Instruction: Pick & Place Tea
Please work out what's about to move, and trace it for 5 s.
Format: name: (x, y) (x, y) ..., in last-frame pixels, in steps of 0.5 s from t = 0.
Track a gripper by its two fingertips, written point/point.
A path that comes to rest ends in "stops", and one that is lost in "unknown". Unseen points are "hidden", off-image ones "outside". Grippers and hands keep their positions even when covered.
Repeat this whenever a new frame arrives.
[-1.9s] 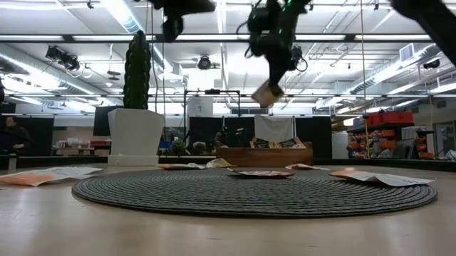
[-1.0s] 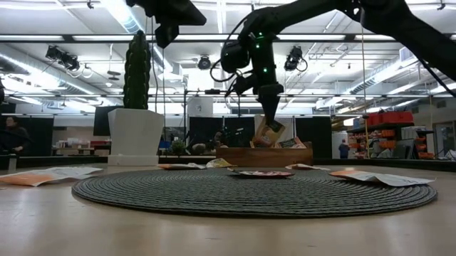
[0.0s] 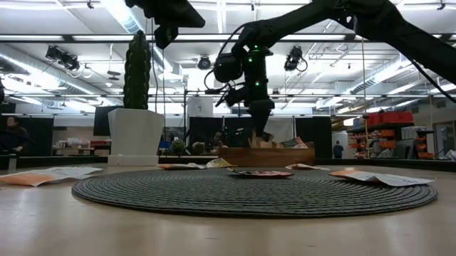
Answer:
white and orange tea packet: (48, 176) (48, 176) (48, 176) (48, 176) (48, 176) (48, 176) (68, 165) (101, 148) (133, 131) (186, 96) (222, 92)
robot's left gripper: (203, 26)/(203, 25) (203, 27)/(203, 26) (187, 45)/(187, 44) (91, 71)/(81, 57) (66, 150)/(49, 142) (76, 165)/(58, 162) (71, 172)/(57, 171) (54, 183)/(54, 183) (120, 124)/(120, 124) (185, 67)/(185, 67) (215, 83)/(215, 83)
robot's right gripper: (260, 134)/(259, 133) (260, 131)/(260, 129) (250, 57)/(256, 61) (260, 34)/(265, 40) (257, 41)/(262, 53) (253, 33)/(258, 46) (250, 35)/(255, 47) (249, 39)/(255, 50) (244, 26)/(248, 41) (248, 14)/(251, 29) (260, 9)/(263, 23)

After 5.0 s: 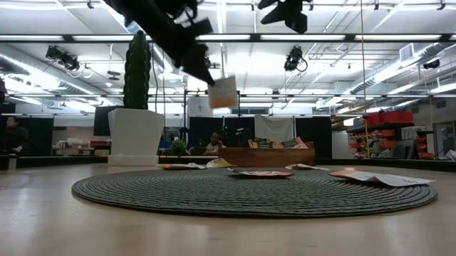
white and orange tea packet: (222, 92) (228, 114) (233, 136) (236, 141) (234, 148) stops
robot's left gripper: (215, 83)/(215, 83) (235, 112)/(235, 112) (230, 131)/(230, 131) (230, 132)/(230, 132) (229, 138)/(229, 138) (228, 137)/(230, 139) (217, 109)/(222, 112) (180, 128)/(178, 125) (183, 150)/(184, 150) (194, 152)/(184, 156) (203, 161)/(189, 164)

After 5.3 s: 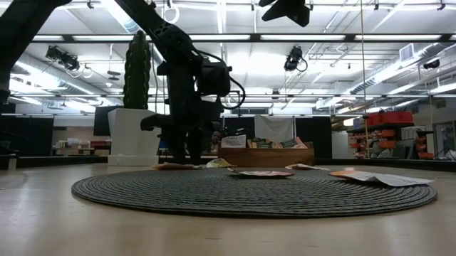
white and orange tea packet: (178, 166) (180, 166) (182, 151) (234, 115) (237, 131) (234, 137) (234, 140) (233, 144) (234, 149) stops
robot's left gripper: (195, 168)/(181, 169) (188, 169)/(186, 169) (190, 147)/(190, 147) (231, 105)/(231, 105) (234, 121)/(234, 121) (233, 127)/(233, 127) (230, 134)/(230, 134) (231, 134)/(231, 135) (228, 119)/(230, 125) (230, 79)/(237, 79) (233, 73)/(238, 71)
robot's right gripper: (262, 6)/(264, 20) (262, 6)/(264, 20) (261, 5)/(264, 19) (261, 5)/(263, 19) (260, 1)/(262, 15) (259, 0)/(261, 14) (259, 0)/(261, 14) (259, 0)/(261, 14) (275, 19)/(278, 30) (308, 76)/(316, 85) (366, 86)/(360, 99)

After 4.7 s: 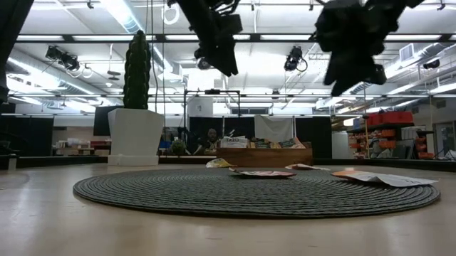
white and orange tea packet: (384, 178) (384, 178) (379, 175) (373, 173) (346, 105) (321, 73) (298, 55) (282, 42) (277, 39) (277, 39) (275, 43)
robot's left gripper: (232, 75)/(238, 73) (235, 72)/(239, 70) (230, 75)/(233, 73) (229, 75)/(232, 74) (230, 75)/(233, 73) (239, 60)/(245, 58) (257, 24)/(265, 12) (265, 12)/outside (271, 24)/(280, 9) (271, 28)/(277, 19) (273, 25)/(273, 25)
robot's right gripper: (325, 86)/(332, 96) (400, 89)/(377, 101) (437, 188)/(403, 180) (412, 186)/(410, 186) (383, 116)/(383, 116) (301, 27)/(301, 27) (280, 26)/(280, 26) (279, 27)/(279, 27) (270, 22)/(270, 22) (270, 22)/(270, 22) (268, 18)/(269, 21)

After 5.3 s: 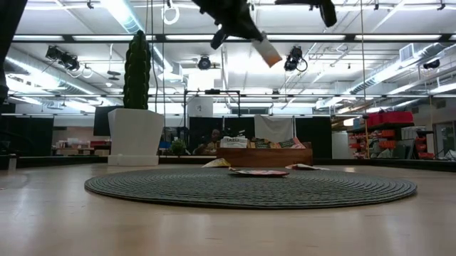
white and orange tea packet: (266, 50) (245, 82) (228, 111) (230, 128) (234, 137) (235, 141) (235, 144) (236, 148) stops
robot's left gripper: (262, 39)/(262, 39) (239, 72)/(239, 72) (231, 102)/(231, 102) (237, 119)/(237, 119) (239, 126)/(239, 126) (237, 136)/(237, 136) (241, 133)/(241, 134) (231, 127)/(231, 133) (231, 99)/(234, 103) (231, 70)/(236, 68) (232, 67)/(237, 65)
robot's right gripper: outside/(275, 3) (291, 14)/(294, 22) (293, 22)/(294, 23) (293, 23)/(293, 23) (292, 23)/(292, 24) (292, 23)/(292, 24) (292, 24)/(292, 25) (292, 26)/(292, 27) (310, 58)/(311, 61) (326, 137)/(320, 133) (327, 164)/(323, 160)

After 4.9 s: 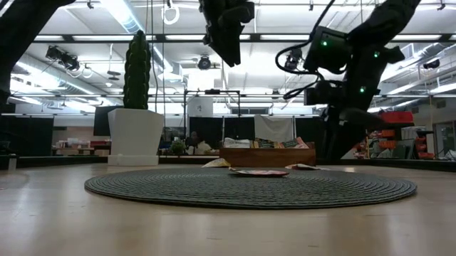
white and orange tea packet: (307, 167) (307, 167) (307, 166) (293, 147) (270, 109) (267, 90) (266, 81) (265, 73) (265, 73) (267, 72) (271, 72)
robot's left gripper: (232, 67)/(237, 65) (232, 66)/(239, 64) (233, 66)/(239, 64) (232, 66)/(239, 64) (228, 68)/(237, 65) (250, 58)/(262, 47) (256, 54)/(269, 43) (258, 64)/(272, 54) (259, 69)/(273, 59) (264, 65)/(266, 64) (261, 62)/(262, 61)
robot's right gripper: (330, 163)/(325, 158) (327, 171)/(323, 168) (322, 173)/(321, 172) (310, 151)/(310, 151) (286, 91)/(286, 91) (281, 77)/(281, 77) (276, 65)/(276, 65) (272, 60)/(272, 60) (271, 59)/(271, 59) (271, 59)/(271, 59) (267, 52)/(269, 55)

